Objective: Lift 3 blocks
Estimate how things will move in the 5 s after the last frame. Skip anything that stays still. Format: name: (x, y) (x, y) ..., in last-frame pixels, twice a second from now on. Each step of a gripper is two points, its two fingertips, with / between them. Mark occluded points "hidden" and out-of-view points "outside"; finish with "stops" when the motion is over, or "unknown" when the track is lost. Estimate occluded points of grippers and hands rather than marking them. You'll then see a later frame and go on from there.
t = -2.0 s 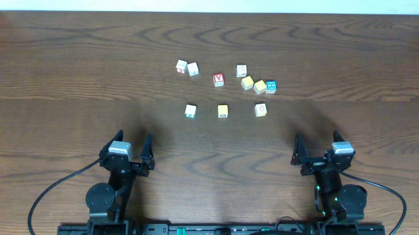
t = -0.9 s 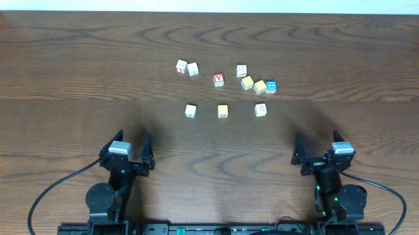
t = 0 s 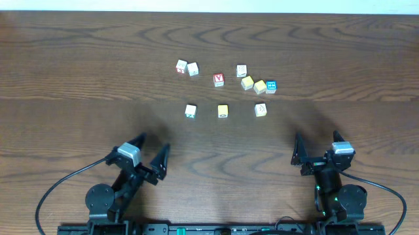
robot's left gripper: (147, 135)/(169, 144) (146, 128)/(167, 144) (151, 101)/(171, 109) (125, 118)/(149, 112) (131, 125)/(154, 117) (134, 126)/(157, 118) stops
robot's right gripper: (297, 134)/(332, 132) (297, 134)/(332, 132) (298, 134)/(333, 132) (293, 134)/(326, 129) (283, 145)/(310, 126) (279, 118)/(307, 110) (251, 120)/(277, 120) (251, 104)/(283, 105) (251, 110)/(267, 107) (249, 110)/(267, 105) (256, 112)/(264, 110)

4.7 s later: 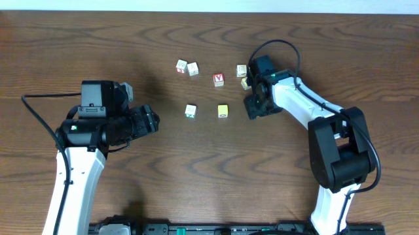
yellow block: (223, 111) (223, 111) (223, 111) (223, 111) (223, 111) (223, 111) (223, 111) (223, 111) hidden (235, 123) (246, 133)
robot's right gripper: (251, 113)/(266, 109) (259, 112)/(266, 111) (270, 128)/(278, 128) (267, 133)/(275, 133) (265, 135)/(280, 135) (238, 102)/(259, 102) (212, 105)/(233, 104) (214, 109)/(232, 108) (219, 110)/(228, 110) (234, 121)/(242, 121) (242, 133)/(250, 132)

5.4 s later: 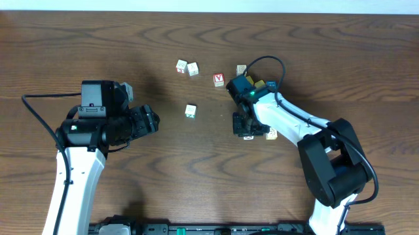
robot's right gripper: (244, 132)/(252, 132) (247, 134)/(256, 133) (245, 134)/(259, 133) (226, 102)/(243, 101) (184, 104)/(205, 104) (184, 104)/(204, 105) (183, 107)/(201, 107) (184, 107)/(200, 107) (188, 107)/(202, 107) (192, 108)/(203, 107) (197, 110)/(205, 109)

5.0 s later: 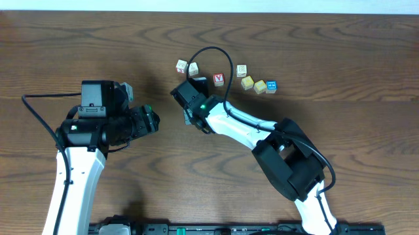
robot's right gripper: (197, 110)/(205, 109) (212, 112)/(220, 111) (229, 130)/(237, 128) (224, 135)/(233, 134) (225, 137)/(237, 136) (228, 105)/(243, 104) (289, 88)/(315, 93) (309, 97)/(340, 105) (317, 104)/(353, 115) (305, 126)/(315, 129) (300, 124)/(300, 124)

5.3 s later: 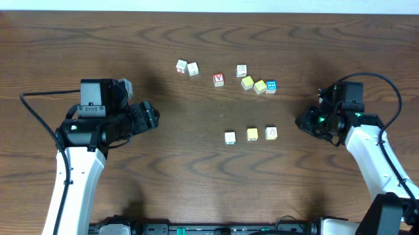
robot's left gripper: (136, 121)/(158, 113) (147, 121)/(168, 113) (203, 137)/(204, 137) (211, 148)/(212, 148) (220, 148)/(221, 147) (221, 144)/(221, 144) (221, 144)/(222, 143) (223, 140)/(224, 140) (225, 137)/(226, 137) (227, 134)/(228, 134) (214, 137)/(215, 136)
robot's right gripper: (296, 120)/(300, 122) (293, 121)/(296, 122) (296, 123)/(296, 123) (295, 125)/(295, 125) (294, 129)/(294, 129) (292, 127)/(293, 128) (289, 127)/(289, 127) (284, 129)/(284, 129) (289, 131)/(289, 131) stops

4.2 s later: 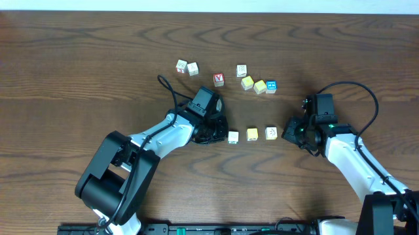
robot's left gripper: (226, 135)/(227, 135) (225, 133)/(226, 133) (220, 146)/(221, 146) (231, 146)/(232, 146) (236, 149)/(237, 149) (237, 143)/(238, 143) (238, 142)/(239, 141) (243, 141)/(244, 141) (245, 129)/(246, 129) (201, 121)/(202, 120) (199, 122)/(200, 122)

